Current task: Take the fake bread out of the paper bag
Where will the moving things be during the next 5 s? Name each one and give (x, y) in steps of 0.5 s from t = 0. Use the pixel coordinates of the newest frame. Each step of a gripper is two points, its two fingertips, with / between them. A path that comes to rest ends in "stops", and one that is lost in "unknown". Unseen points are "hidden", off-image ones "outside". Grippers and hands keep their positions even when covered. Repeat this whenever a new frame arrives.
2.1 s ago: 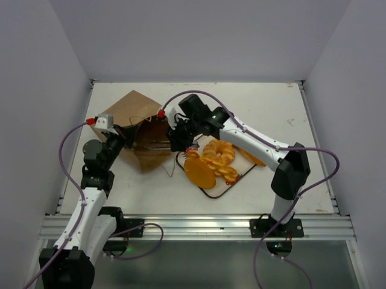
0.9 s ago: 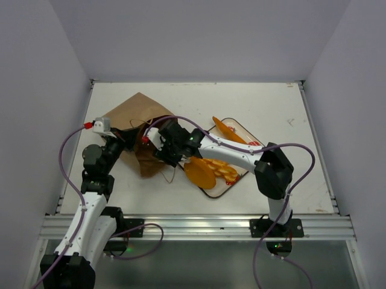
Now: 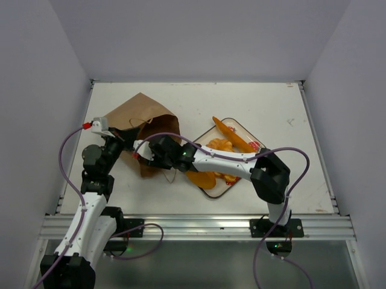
small pale round bun: hidden hidden hidden hidden (137, 144) (152, 138) (176, 141) (212, 143) (230, 142) (237, 153) (239, 157)
metal tongs: (146, 155) (144, 154) (142, 152) (146, 154) (156, 153) (173, 146) (197, 148) (232, 151) (250, 152) (257, 163) (257, 166)
robot's left gripper: (138, 127)/(138, 127) (136, 126)/(136, 126) (135, 126)/(135, 126) (136, 125)/(136, 125) (136, 124)/(136, 124) (134, 123)/(134, 123) (130, 121)/(130, 121) (128, 123)/(128, 123) (129, 125)/(129, 125) stops
robot's right gripper: (161, 161)/(163, 151) (161, 158)/(162, 150) (159, 157)/(161, 150) (161, 159)/(162, 153) (169, 158)/(170, 153) (190, 152)/(191, 147) (216, 157)/(218, 151) (246, 162)/(249, 158) (263, 164)/(266, 160) (270, 175)/(274, 170) (273, 181)/(276, 177)

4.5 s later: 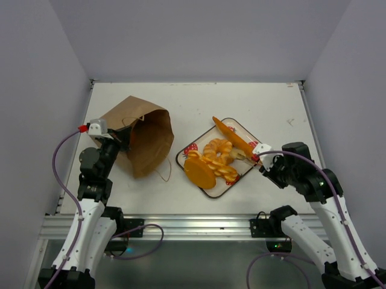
brown paper bag: (138, 135) (138, 135) (138, 134) (139, 134) (146, 135) (149, 135) stops
small pale round bun: (238, 154) (240, 158) (241, 161) (241, 164) (241, 164) (241, 164) hidden hidden hidden hidden hidden
large sugar-topped round bread: (124, 138) (124, 138) (124, 138) (126, 138) (133, 137) (138, 137) (141, 136) stops
metal tongs: (258, 164) (257, 166) (257, 169) (252, 159) (230, 146) (176, 155) (157, 152) (149, 150) stops
robot's left gripper: (130, 126)/(130, 126) (130, 126)/(130, 126) (130, 126)/(130, 126) (131, 126)/(131, 126) (139, 127)/(139, 127) (142, 123)/(142, 123) stops
robot's right gripper: (270, 176)/(274, 171) (273, 182)/(276, 177) (271, 183)/(277, 175) (270, 174)/(276, 165) (239, 152)/(242, 145) (188, 159)/(189, 151) (167, 151)/(166, 143) (167, 146)/(167, 137) (169, 147)/(168, 138) (169, 147)/(169, 137) (166, 148)/(166, 140)

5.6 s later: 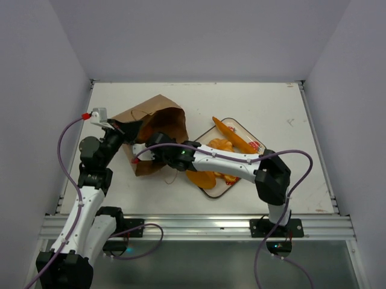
brown paper bag: (151, 133) (146, 129) (143, 126) (141, 123) (142, 122) (142, 123) (142, 124) (143, 124) (146, 126) (151, 121) (159, 104)
large sugar-topped round bread: (142, 134) (144, 134) (155, 132) (171, 129) (209, 129) (225, 142) (228, 147) stops
metal tongs: (148, 150) (160, 149) (175, 147) (195, 146) (230, 149) (243, 161) (245, 164) (244, 157) (241, 154) (235, 151) (233, 146)
robot's left gripper: (141, 120)/(141, 120) (139, 118)/(139, 118) (137, 115)/(137, 115) (133, 108)/(133, 108) (132, 108)/(132, 108) (131, 109)/(131, 109) (132, 109)/(132, 109) (132, 109)/(132, 109) (136, 111)/(136, 111) (132, 107)/(132, 107) (138, 89)/(138, 89)
robot's right gripper: (167, 145)/(166, 144) (176, 145)/(176, 143) (192, 153)/(192, 151) (217, 151)/(218, 148) (247, 157)/(248, 154) (258, 169)/(260, 166) (257, 176)/(261, 167) (256, 170)/(261, 161) (254, 167)/(258, 158) (247, 161)/(251, 152) (244, 155)/(248, 147)

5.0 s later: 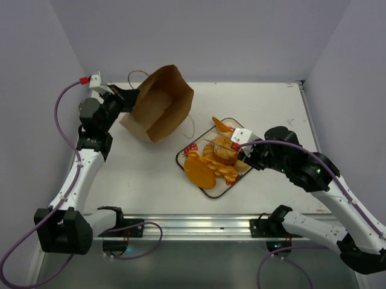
brown paper bag: (159, 104) (161, 93) stops
metal tongs: (233, 146) (234, 145) (238, 142) (241, 137) (256, 120) (275, 119) (279, 131) stops
robot's left gripper: (138, 89)/(138, 89) (138, 77)/(138, 77) (141, 79)/(148, 74) (133, 73)/(145, 67) (99, 66)/(121, 62) (99, 114)/(122, 112) (107, 128)/(131, 128) (107, 129)/(131, 129) (108, 129)/(131, 130) (110, 130)/(133, 130) (112, 130)/(136, 131)
robot's right gripper: (244, 155)/(248, 147) (245, 152)/(250, 144) (248, 150)/(252, 142) (249, 148)/(255, 141) (260, 127)/(267, 122) (274, 121)/(281, 120) (276, 138)/(287, 137) (275, 134)/(295, 133) (283, 123)/(307, 123) (281, 134)/(305, 135) (282, 133)/(306, 134)

